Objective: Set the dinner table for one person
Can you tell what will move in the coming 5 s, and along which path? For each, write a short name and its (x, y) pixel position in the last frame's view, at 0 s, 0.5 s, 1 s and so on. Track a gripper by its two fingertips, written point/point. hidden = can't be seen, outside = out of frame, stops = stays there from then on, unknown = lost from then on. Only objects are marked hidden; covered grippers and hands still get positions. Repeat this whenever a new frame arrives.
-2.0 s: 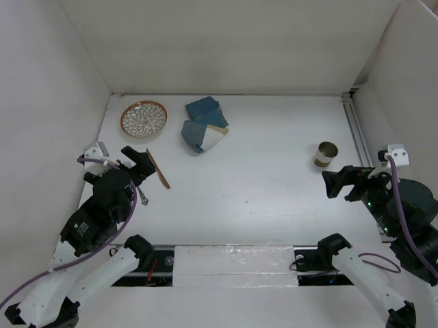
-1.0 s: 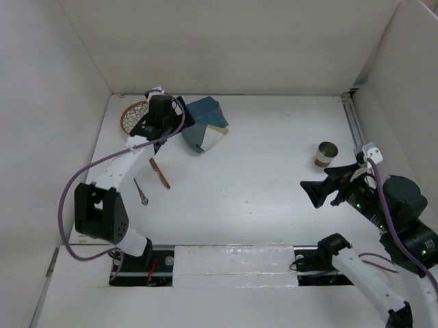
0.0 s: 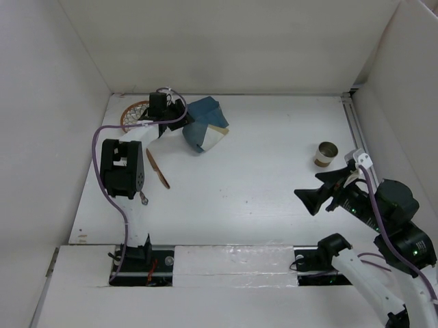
blue and tan checked placemat: (206, 124) (209, 124) (225, 134) (235, 141) (235, 141) (235, 141) (235, 141) (234, 142) (232, 143) stops
robot's left gripper: (186, 123)/(193, 120) (205, 122)/(205, 122) (250, 144)/(254, 146) (238, 171)/(259, 180) (201, 153)/(222, 144) (206, 164)/(223, 149) (207, 158)/(219, 145) (208, 156)/(210, 154) (203, 151)/(203, 151) (200, 148)/(200, 147) (200, 148)/(200, 148)
robot's right gripper: (295, 189)/(315, 174) (295, 189)/(315, 174) (298, 192)/(319, 176) (301, 186)/(323, 174) (274, 160)/(295, 156) (265, 147)/(282, 150) (264, 142)/(280, 145) (268, 140)/(284, 144) (267, 142)/(281, 147) (258, 149)/(270, 157) (253, 146)/(262, 156)

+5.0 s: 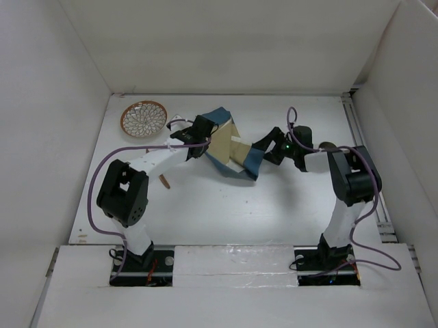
blue and tan checked placemat: (231, 145) (231, 145) (234, 105) (236, 145) (224, 113) (241, 112) (239, 145) stops
robot's left gripper: (200, 148)/(200, 148) (199, 146)/(199, 145) (160, 84)/(160, 83) (168, 119)/(168, 118) (173, 62)/(174, 61) (184, 107)/(184, 106) (172, 147)/(189, 136) (181, 139)/(201, 127) (178, 138)/(198, 126) (170, 140)/(190, 127) (168, 141)/(188, 128)
robot's right gripper: (253, 146)/(262, 156) (260, 152)/(260, 152) (302, 99)/(302, 99) (311, 116)/(311, 116) (301, 86)/(301, 86) (296, 105)/(296, 105) (300, 134)/(318, 138) (272, 137)/(291, 142) (264, 141)/(283, 144) (259, 137)/(279, 137) (259, 136)/(279, 137)

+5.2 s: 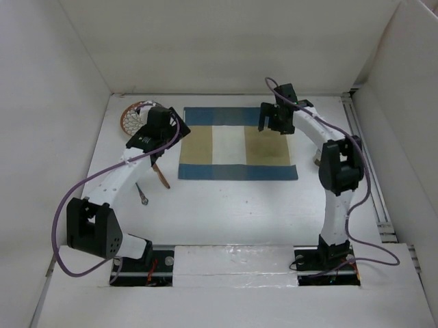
floral plate with brown rim: (144, 119) (144, 119) (144, 119) (144, 116) (152, 111) (192, 106) (234, 131) (238, 135) (240, 139) stops
robot's left gripper: (165, 143)/(185, 129) (125, 136)/(137, 115) (127, 141)/(137, 123) (133, 133)/(134, 131) (133, 122)/(134, 121) (185, 114)/(186, 114) (215, 134)/(215, 134) (219, 138)/(220, 138) (216, 140)/(228, 129) (199, 120)/(216, 106) (156, 134)/(178, 118)
robot's right gripper: (261, 130)/(282, 133) (256, 127)/(280, 126) (263, 159)/(282, 152) (272, 166)/(290, 157) (274, 169)/(292, 160) (279, 172)/(297, 164) (280, 177)/(300, 170) (281, 179)/(300, 172) (284, 180)/(304, 173) (289, 160)/(314, 163) (331, 138)/(351, 152)

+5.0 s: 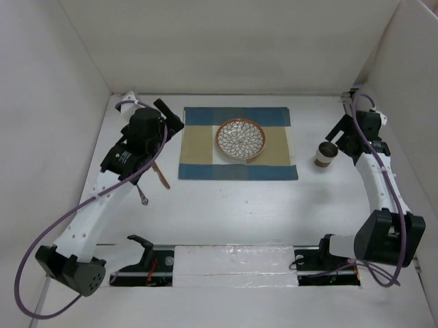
white and brown metal cup: (326, 154) (324, 154) (321, 152) (296, 119) (279, 113) stops
robot's left gripper: (156, 134)/(178, 118) (153, 154)/(178, 142) (155, 153)/(180, 142) (151, 152)/(175, 140) (152, 154)/(176, 142) (153, 154)/(177, 142) (145, 161)/(165, 143) (152, 173)/(171, 159) (156, 179)/(170, 168) (155, 179)/(166, 170) (160, 175)/(162, 174)
robot's right gripper: (331, 138)/(351, 152) (331, 144)/(346, 156) (330, 156)/(331, 156) (303, 106)/(304, 106) (289, 111)/(290, 112) (279, 106)/(298, 112) (284, 87)/(309, 90) (259, 143)/(282, 139) (264, 149)/(287, 144) (266, 150)/(289, 145) (269, 150)/(291, 144)

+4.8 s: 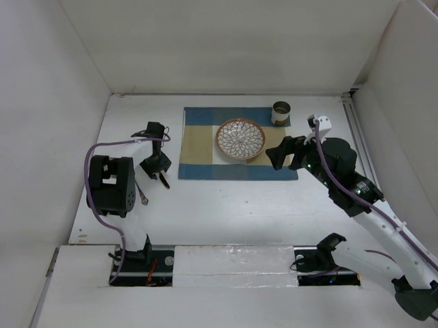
copper knife: (157, 169) (157, 169) (202, 148) (243, 132) (264, 141) (276, 149) (279, 152) stops
robot's left gripper: (157, 177)/(164, 172) (160, 174)/(161, 174) (156, 147)/(158, 146) (248, 134)/(250, 134) (267, 149)/(269, 149) (277, 153)/(278, 153) (280, 157)/(282, 157) (280, 159)/(284, 158) (280, 159)/(296, 155) (210, 128)/(234, 117) (121, 189)/(136, 169)
robot's right gripper: (267, 149)/(290, 144) (272, 150)/(295, 145) (276, 150)/(299, 145) (300, 137)/(326, 136) (305, 140)/(332, 140) (307, 142)/(334, 142) (307, 143)/(334, 144) (307, 145)/(334, 145) (309, 145)/(336, 145) (302, 148)/(327, 146) (273, 155)/(294, 149)

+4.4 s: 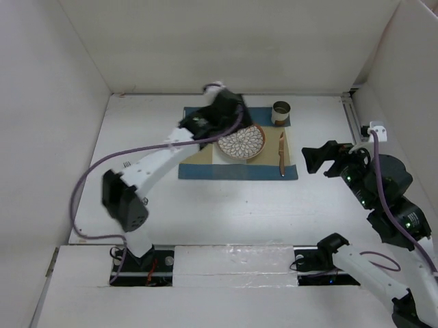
iridescent fork: (136, 183) (136, 183) (136, 183) (137, 182) (151, 156) (193, 145) (200, 144) (199, 148) stops
robot's left gripper: (223, 129)/(248, 120) (121, 188)/(136, 169) (133, 190)/(146, 179) (138, 184)/(139, 183) (152, 156)/(153, 156) (205, 139)/(206, 139) (201, 146)/(202, 146) (198, 151)/(199, 151) (199, 152)/(200, 152) (198, 153)/(202, 152) (188, 154)/(203, 152)
robot's right gripper: (304, 147)/(330, 146) (274, 155)/(295, 149) (271, 153)/(292, 147) (273, 152)/(294, 147) (276, 151)/(297, 146) (282, 146)/(304, 143) (282, 147)/(305, 145) stops

